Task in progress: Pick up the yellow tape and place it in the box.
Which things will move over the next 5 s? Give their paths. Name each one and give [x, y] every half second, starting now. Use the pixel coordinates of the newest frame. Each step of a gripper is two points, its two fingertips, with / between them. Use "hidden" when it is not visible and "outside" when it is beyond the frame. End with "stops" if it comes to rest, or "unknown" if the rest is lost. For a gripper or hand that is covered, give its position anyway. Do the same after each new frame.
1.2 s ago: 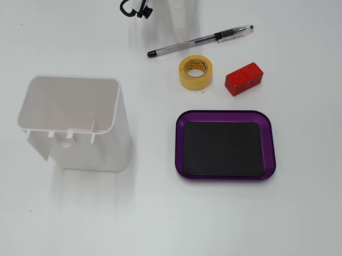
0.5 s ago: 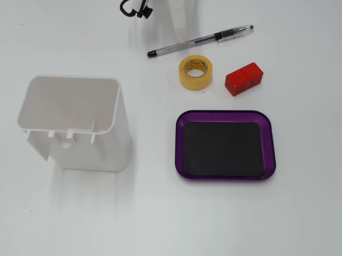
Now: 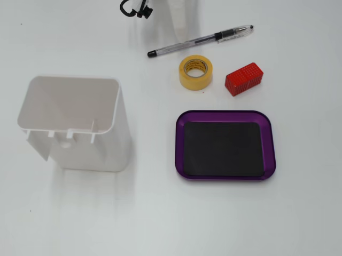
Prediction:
yellow tape roll: [196, 73] [196, 73] [196, 73] [196, 73] [196, 73] [196, 73] [199, 78] [209, 91] [218, 105] [222, 121] [222, 138]
white robot gripper: [182, 42]/[181, 39] [177, 43]/[177, 39] [172, 44]/[172, 40] [173, 38]/[173, 33] [187, 39]/[184, 32] [197, 58]/[193, 46] [203, 79]/[199, 66] [211, 93]/[207, 82] [219, 106]/[215, 98] [221, 106]/[218, 96] [221, 95]/[217, 83]

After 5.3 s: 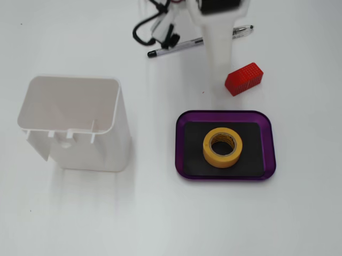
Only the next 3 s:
white robot gripper: [221, 90]/[216, 76] [209, 42]/[206, 35] [191, 45]/[189, 40] [183, 44]/[182, 41] [182, 42]/[181, 39] stops

